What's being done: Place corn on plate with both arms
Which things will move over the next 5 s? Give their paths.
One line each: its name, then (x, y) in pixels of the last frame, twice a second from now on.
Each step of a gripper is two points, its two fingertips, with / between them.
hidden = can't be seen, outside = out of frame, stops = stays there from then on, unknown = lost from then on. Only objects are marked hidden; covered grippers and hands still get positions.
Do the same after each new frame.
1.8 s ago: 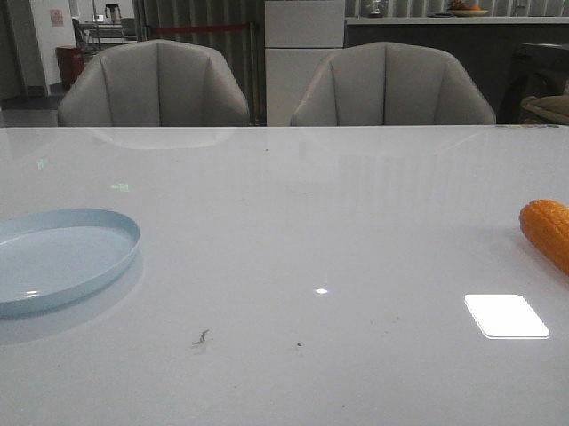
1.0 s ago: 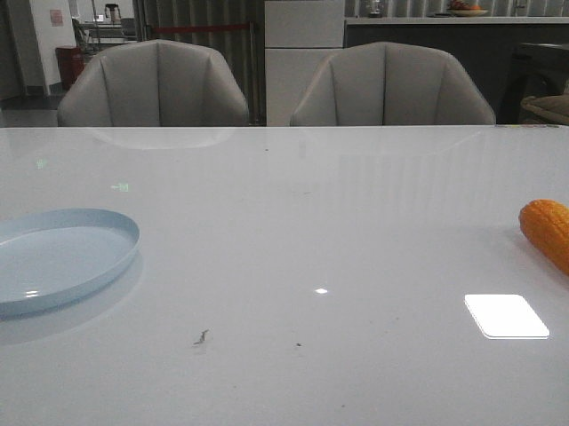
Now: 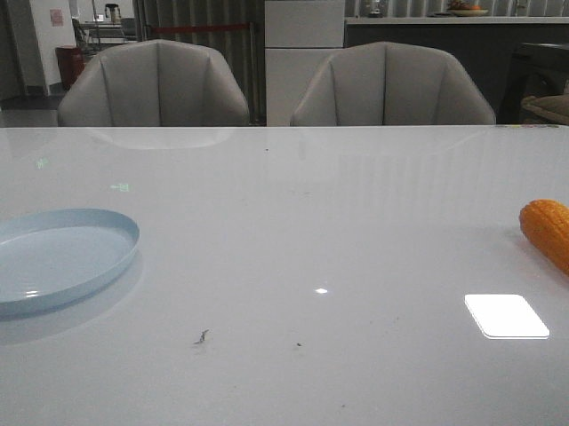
light blue plate: (39, 261) (39, 261) (39, 261) (39, 261) (39, 261) (39, 261) (39, 261) (63, 256) (118, 157) (243, 155) (296, 233)
robot's left gripper: outside outside outside outside outside outside outside outside (21, 153)/(33, 149) (158, 137)/(169, 133) (227, 230)/(238, 229)

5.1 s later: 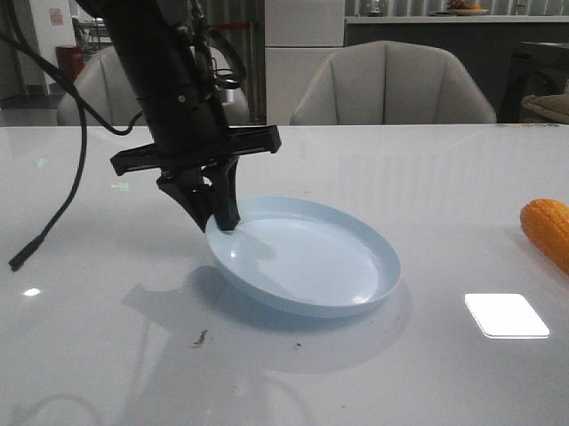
light blue plate: (303, 256) (297, 268) stops
orange corn cob: (564, 238) (564, 238) (564, 238) (564, 238) (564, 238) (564, 238) (564, 238) (564, 238) (564, 238) (502, 217) (439, 195)
robot's left gripper: (218, 234)/(229, 233) (198, 236)/(233, 235) (155, 47)/(190, 55) outside outside outside outside stops
robot's right gripper: outside outside outside outside outside outside outside (543, 197)/outside (535, 249)/outside (546, 238)/outside (438, 172)/(474, 163)

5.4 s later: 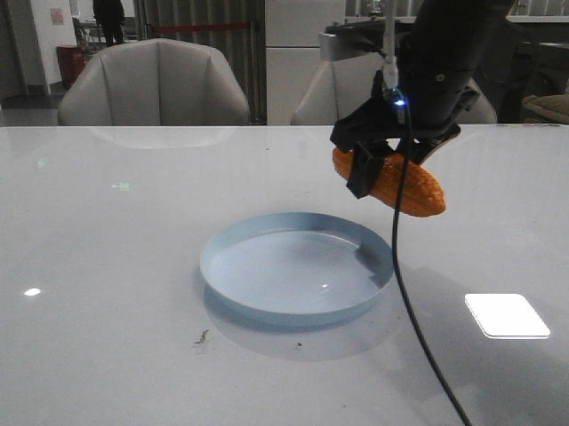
orange corn cob: (389, 178) (363, 203) (337, 227) (311, 251) stops
robot's right gripper: (359, 188)/(393, 175) (305, 258)/(338, 239) (281, 260)/(322, 238) (255, 171)/(299, 153) (412, 12)/(467, 10) outside outside outside stops

